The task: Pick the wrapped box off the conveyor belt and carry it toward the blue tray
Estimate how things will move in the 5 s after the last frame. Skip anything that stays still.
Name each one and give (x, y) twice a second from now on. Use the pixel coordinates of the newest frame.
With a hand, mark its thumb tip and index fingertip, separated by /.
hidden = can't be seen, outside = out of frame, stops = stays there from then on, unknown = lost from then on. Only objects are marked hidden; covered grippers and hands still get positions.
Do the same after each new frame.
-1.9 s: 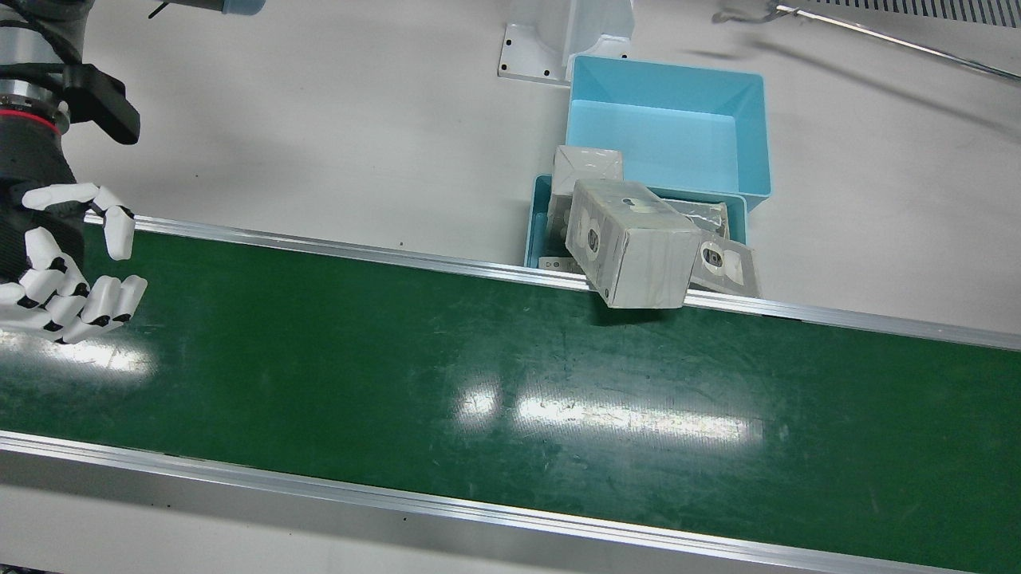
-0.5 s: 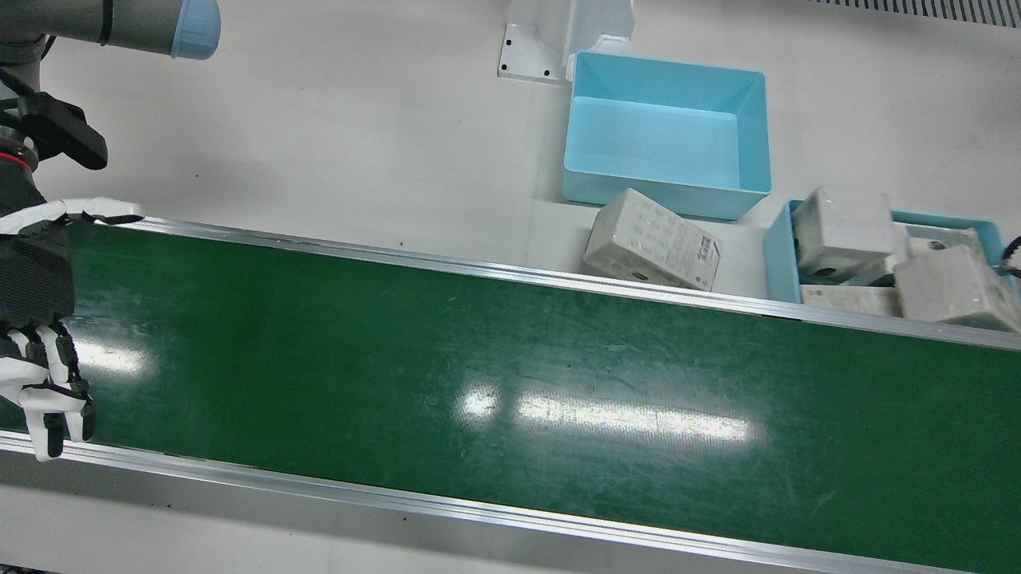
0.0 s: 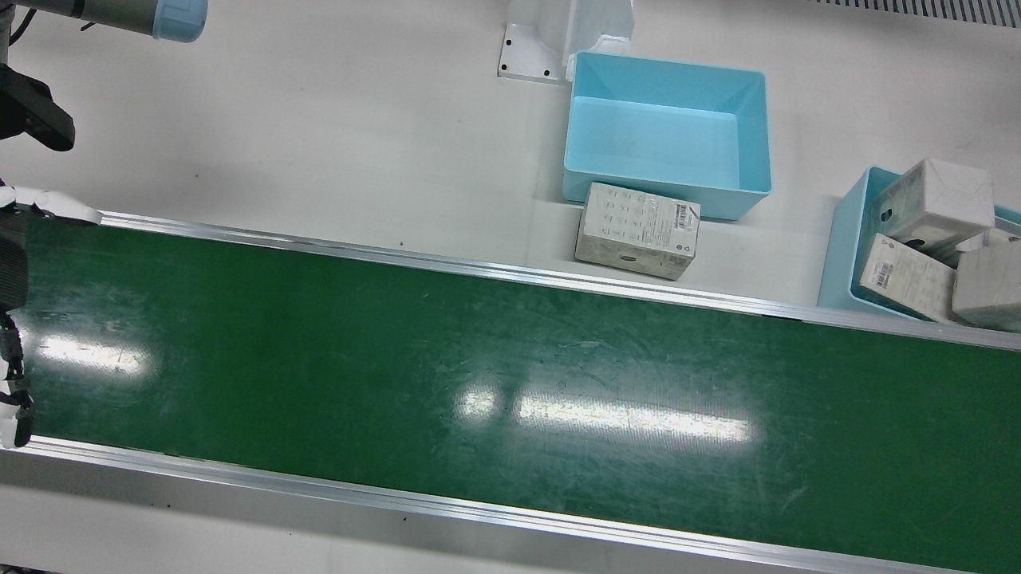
large plastic-wrapped white box: hidden hidden hidden hidden hidden (1015, 454) (1010, 451) (1004, 448) (996, 444) (974, 437) (951, 430)
light blue plastic tray: (668, 136) (668, 136) (668, 136) (668, 136) (668, 136) (664, 137) (635, 147) (606, 157) (581, 168) (588, 188) (595, 208)
oblong white box with printed text: (638, 231) (638, 231) (638, 231) (650, 232) (719, 236) (779, 239) stops
long metal reacher tool: hidden hidden hidden (826, 202) (879, 237) (918, 264) (871, 245) (824, 227) (784, 213) (806, 233) (828, 254)
white and black five-fingered robot hand: (99, 218)/(22, 402) outside outside outside outside outside outside outside (402, 266)/(363, 350) (389, 247)/(340, 345) (375, 228)/(318, 339)

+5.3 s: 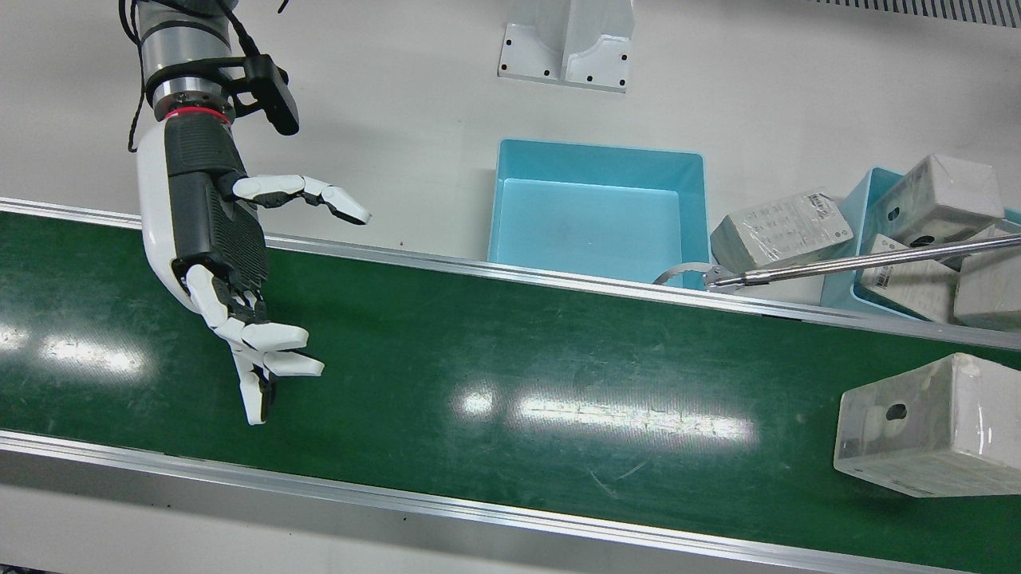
large plastic-wrapped white box: (940, 426) (912, 421) (884, 417) (851, 412) (820, 407) (786, 402) (750, 397) (714, 393) (681, 388) (648, 383) (613, 377)
light blue plastic tray: (935, 260) (935, 260) (935, 260) (935, 260) (935, 260) (948, 265) (972, 273) (997, 282) hidden hidden hidden
white box with dark round marks: (940, 204) (940, 204) (940, 204) (943, 206) (944, 205) (957, 212) (979, 226) (1002, 240) hidden hidden hidden
white box with barcode: (911, 279) (911, 279) (911, 279) (911, 279) (911, 279) (932, 285) (971, 296) (1010, 307) hidden hidden hidden
long metal reacher tool: (839, 265) (833, 200) (834, 152) (867, 181) (862, 124) (858, 96) (853, 94) stops
white and black five-fingered robot hand: (368, 218)/(306, 336) (348, 195)/(282, 334) (334, 179)/(265, 331) (347, 199)/(286, 329) (355, 227)/(298, 352) (360, 242)/(304, 368) (363, 247)/(306, 375) (365, 252)/(308, 382) (373, 256)/(320, 380) (382, 261)/(334, 378) (396, 242)/(346, 376)

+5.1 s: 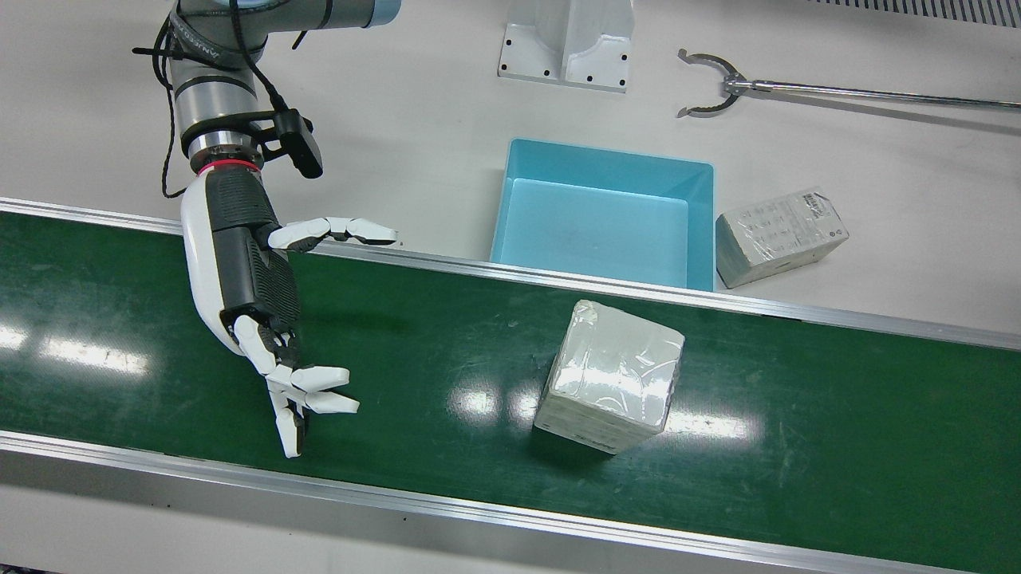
large plastic-wrapped white box: (609, 376) (574, 371) (536, 366) (497, 361) (463, 357) (430, 352) (397, 347) (388, 326) (388, 298) (512, 200) (601, 142)
light blue plastic tray: hidden (1016, 220) (1001, 194) (981, 161) (963, 146) (945, 137) (927, 128) stops
oblong white box with printed text: (782, 238) (782, 238) (782, 238) (782, 238) (782, 238) (782, 238) (782, 238) (782, 238) (782, 238) (777, 238) (861, 253)
long metal reacher tool: (849, 92) (849, 92) (849, 92) (849, 92) (849, 80) (850, 63) (850, 46) (866, 93) (888, 163) (890, 192) (939, 209)
white and black five-fingered robot hand: (397, 239)/(348, 376) (402, 254)/(360, 375) (404, 264)/(361, 383) (405, 272)/(359, 394) (412, 277)/(367, 398) (420, 280)/(378, 400) (428, 283)/(388, 401) (400, 259)/(379, 367) (358, 225)/(364, 320) (476, 136)/(491, 221) (567, 86)/(587, 162)

